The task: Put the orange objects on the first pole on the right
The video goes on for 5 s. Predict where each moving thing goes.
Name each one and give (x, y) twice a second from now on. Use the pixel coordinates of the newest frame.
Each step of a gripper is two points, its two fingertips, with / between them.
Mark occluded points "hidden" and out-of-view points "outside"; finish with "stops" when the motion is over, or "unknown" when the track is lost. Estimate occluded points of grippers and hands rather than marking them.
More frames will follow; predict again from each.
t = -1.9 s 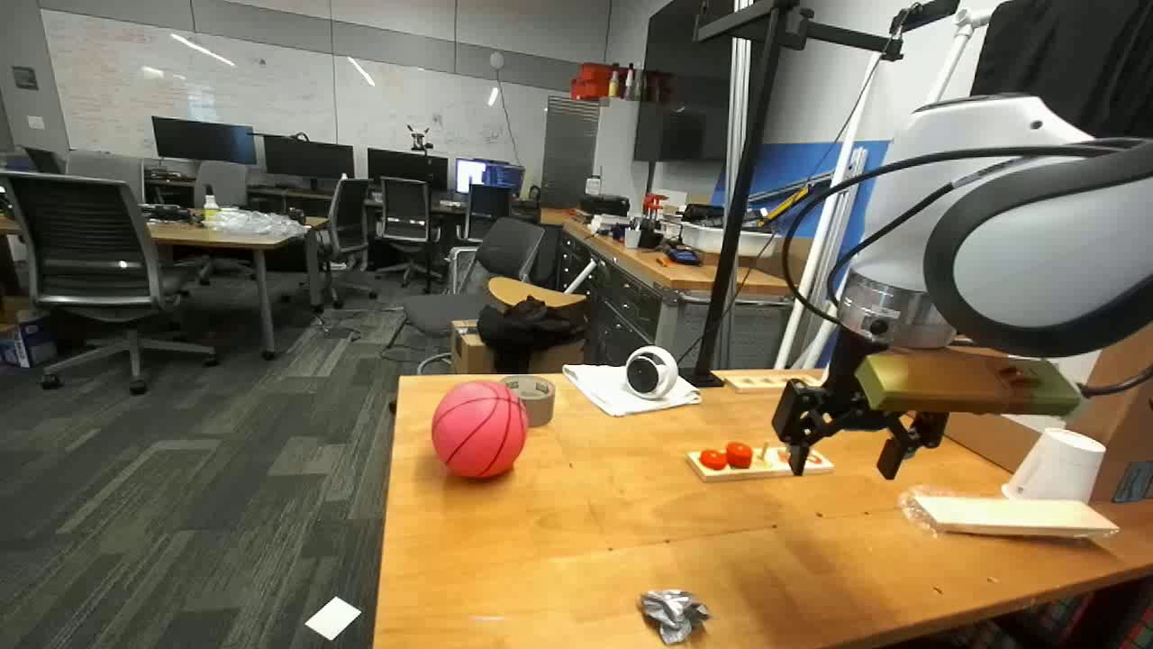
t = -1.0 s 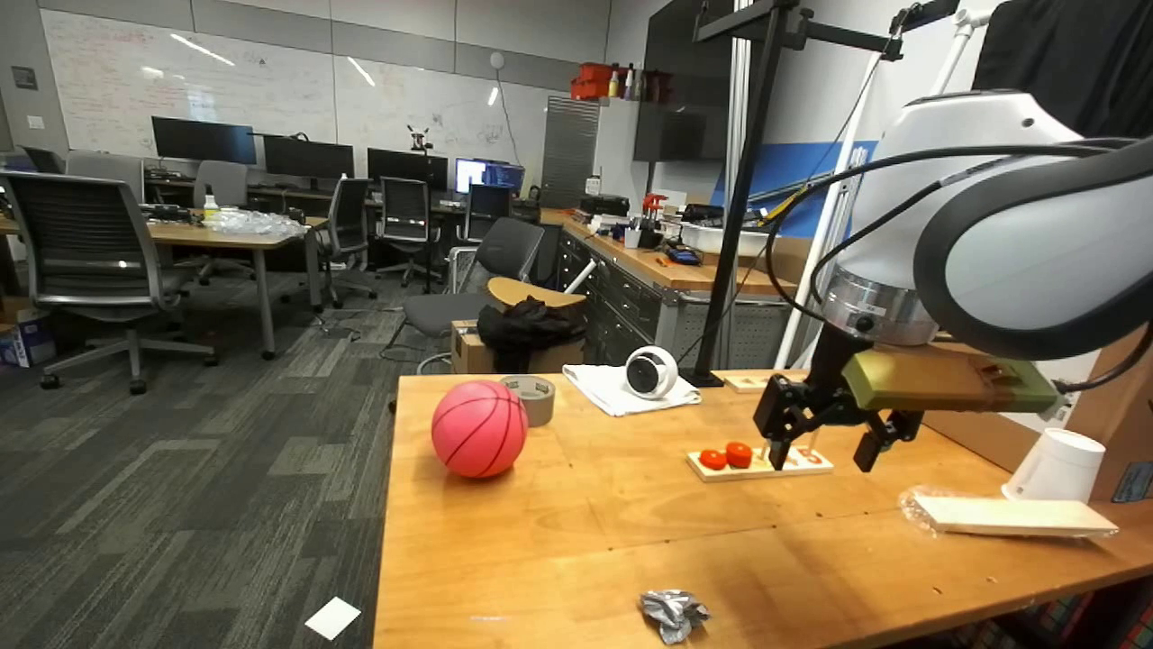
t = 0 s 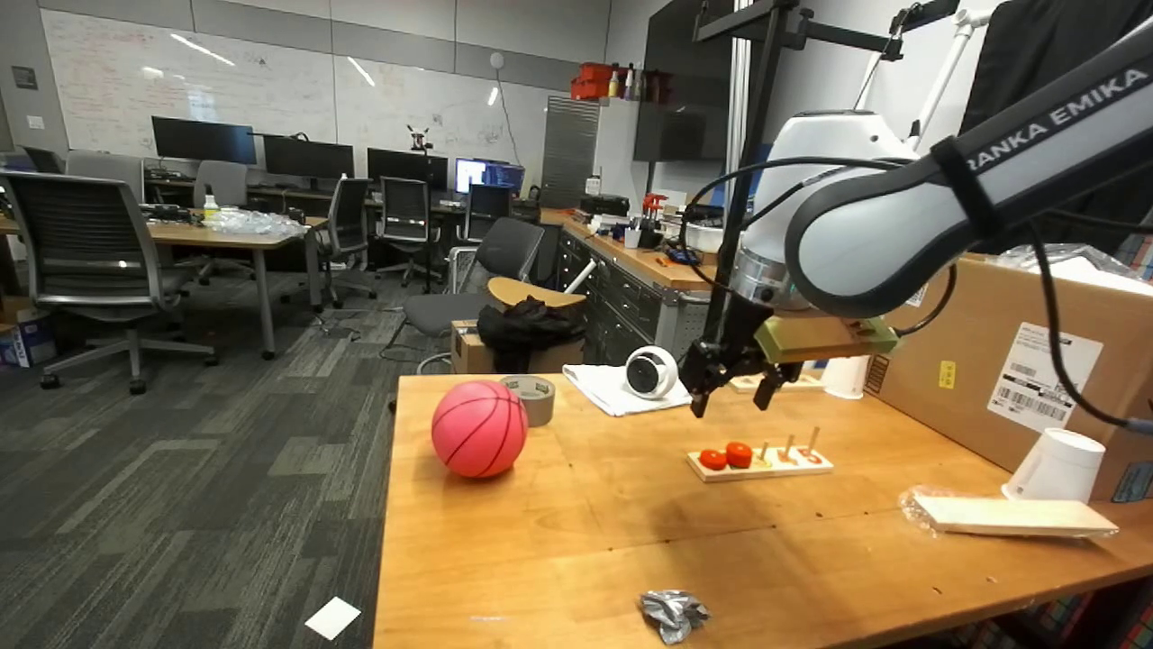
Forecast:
orange ring: (739, 451) (739, 451) (739, 451) (739, 451) (739, 451) (739, 451) (739, 451) (740, 452) (748, 443) (767, 418) (785, 394)
gripper: (757, 405)/(699, 413) (729, 426)/(681, 439) (706, 406)/(678, 420) (703, 400)/(701, 423) (710, 408)/(734, 436) (730, 414)/(763, 444) (726, 431)/(760, 464) (729, 441)/(757, 472) (735, 450)/(747, 466) (738, 438)/(751, 455) (767, 386)/(778, 402)

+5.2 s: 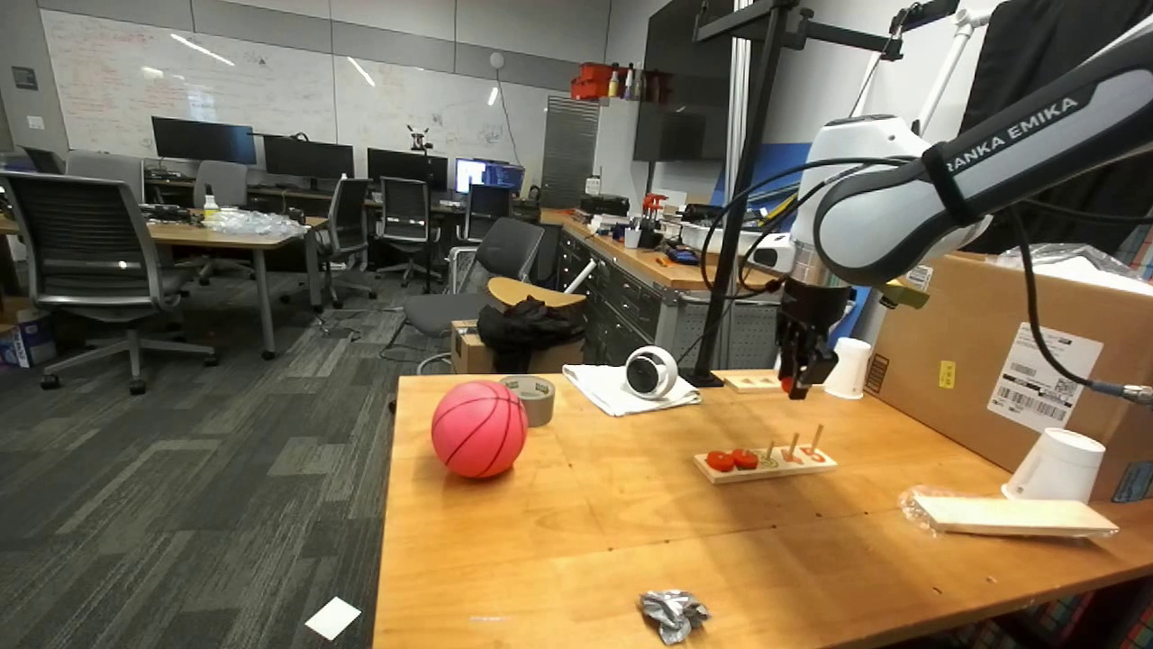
orange ring: (793, 384) (804, 398) (814, 413) (825, 410) (822, 420) (820, 418) (818, 416) (821, 421) (825, 427) (823, 442) (818, 456)
gripper: (785, 380)/(796, 396) (810, 394)/(819, 411) (811, 408)/(818, 423) (823, 405)/(828, 420) (818, 415)/(823, 429) (810, 413)/(814, 427) (814, 412)/(817, 426) (818, 414)/(821, 428) (822, 423)/(825, 437) (820, 423)/(823, 444) (739, 392)/(723, 418)

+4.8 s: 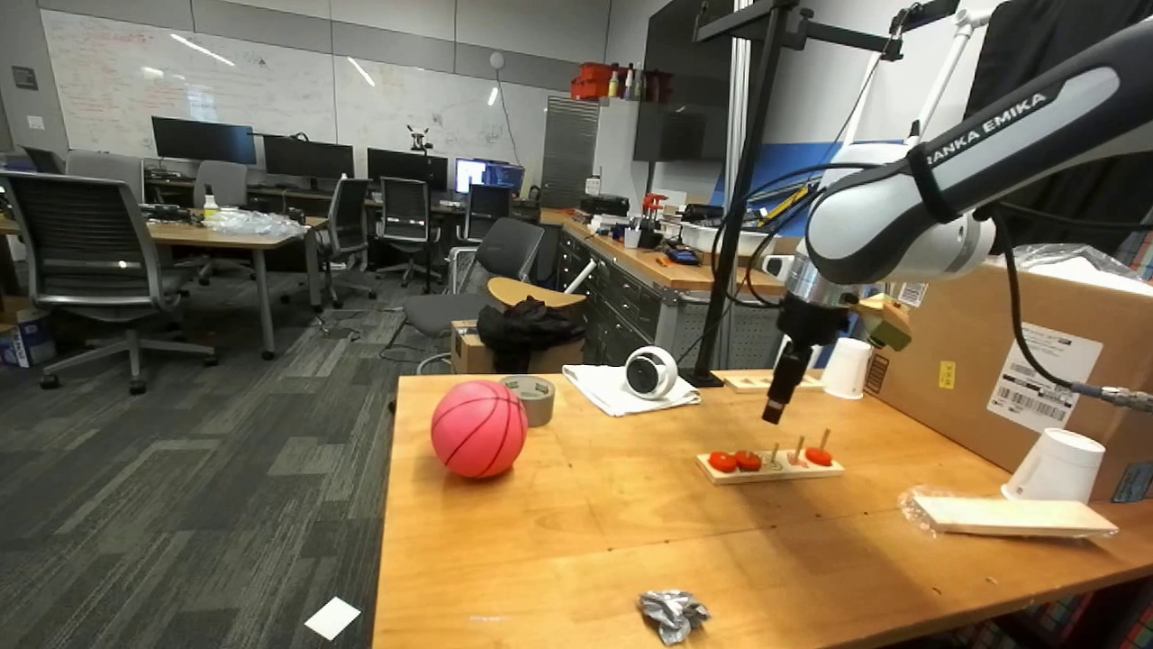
gripper: (781, 395)/(770, 420) (707, 404)/(687, 435) (733, 409)/(714, 444) (750, 411)/(739, 449) (723, 420)/(735, 457) (715, 423)/(737, 458) (707, 425)/(727, 461) (713, 442)/(734, 479) (717, 455)/(733, 482) (722, 461)/(732, 478) (723, 449)/(732, 465)

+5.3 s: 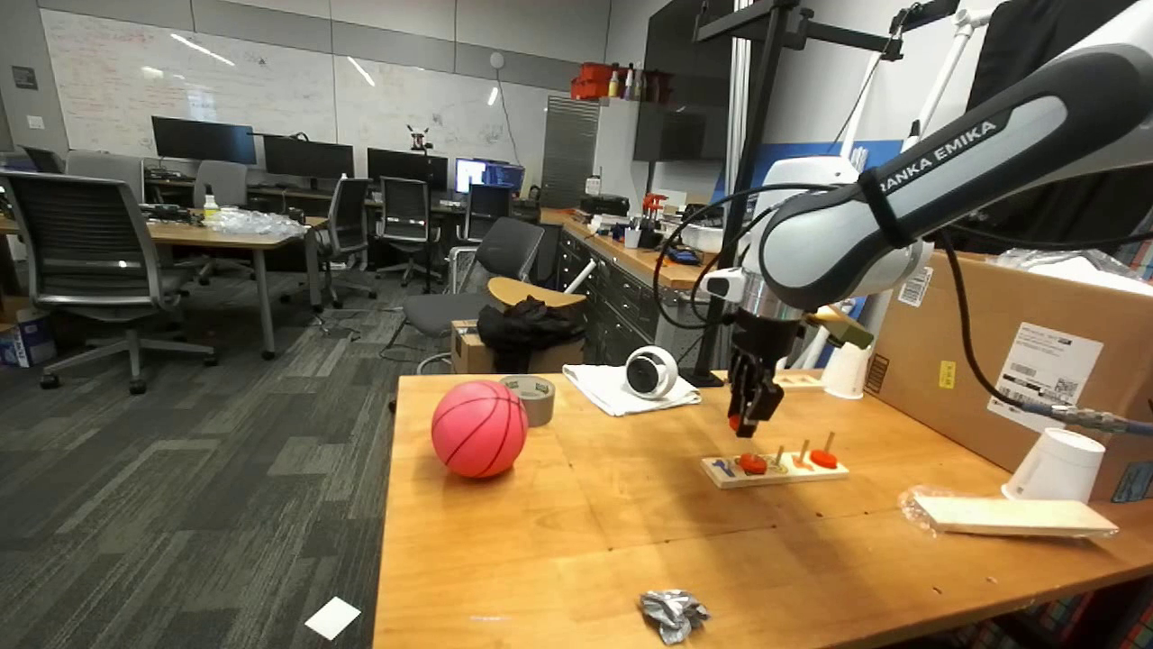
orange ring: (742, 422) (787, 410) (816, 413) (834, 420) (838, 422) (837, 423) stops
gripper: (735, 419)/(744, 435) (783, 399)/(789, 415) (820, 405)/(825, 421) (830, 416)/(834, 431) (835, 417)/(838, 432) (831, 422)/(833, 437) stops

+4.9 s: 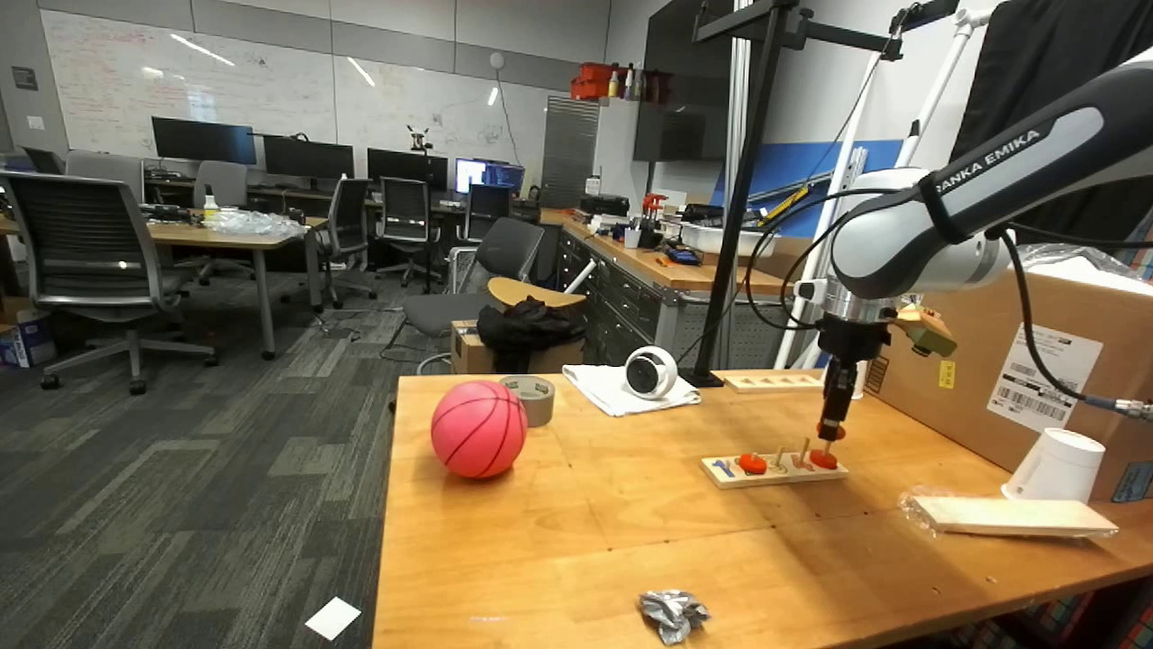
gripper: (828, 426)/(828, 438) (829, 425)/(828, 438) (829, 425)/(828, 437) (831, 425)/(830, 437) (832, 424)/(832, 437) (830, 423)/(830, 435) (830, 423)/(829, 435) (831, 424)/(830, 436) (834, 434)/(833, 457) (810, 412)/(805, 438) (764, 410)/(759, 438)

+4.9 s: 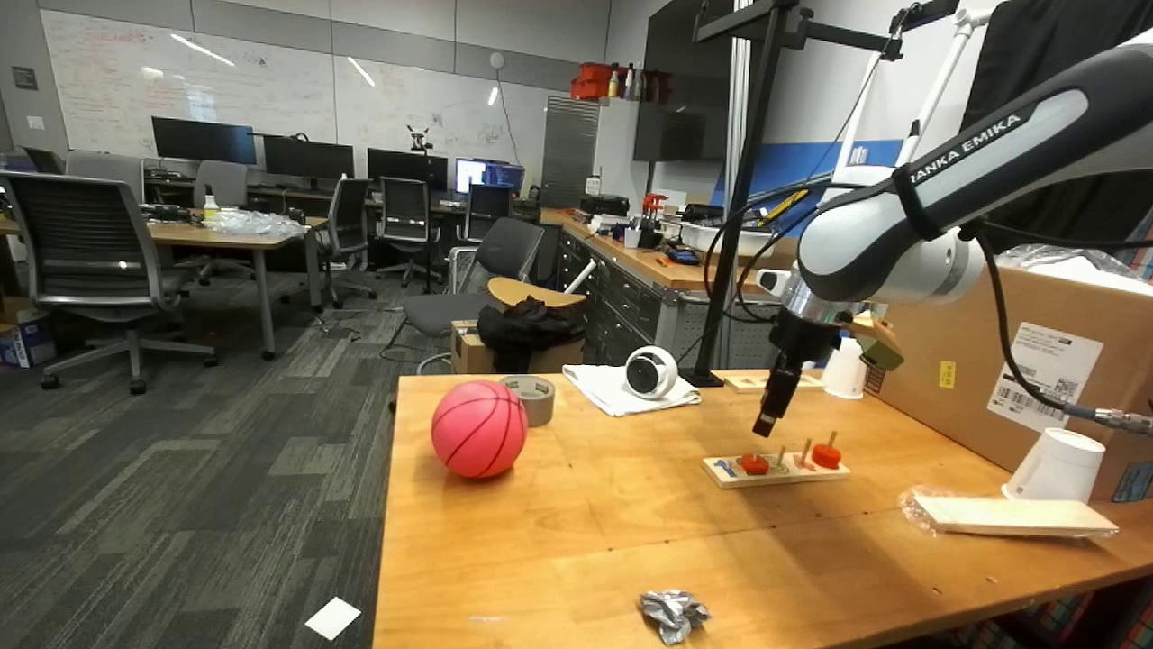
orange ring: (753, 465) (753, 465) (753, 465) (753, 465) (753, 465) (753, 465) (753, 464) (753, 460) (759, 432) (784, 412) (811, 413)
gripper: (767, 406)/(762, 434) (760, 430)/(756, 459) (756, 444)/(754, 474) (750, 447)/(750, 478) (752, 447)/(753, 478) (756, 447)/(757, 476) (754, 456)/(755, 474) (753, 457)/(753, 470) (757, 428)/(758, 441) (783, 406)/(782, 420) (811, 408)/(809, 420)

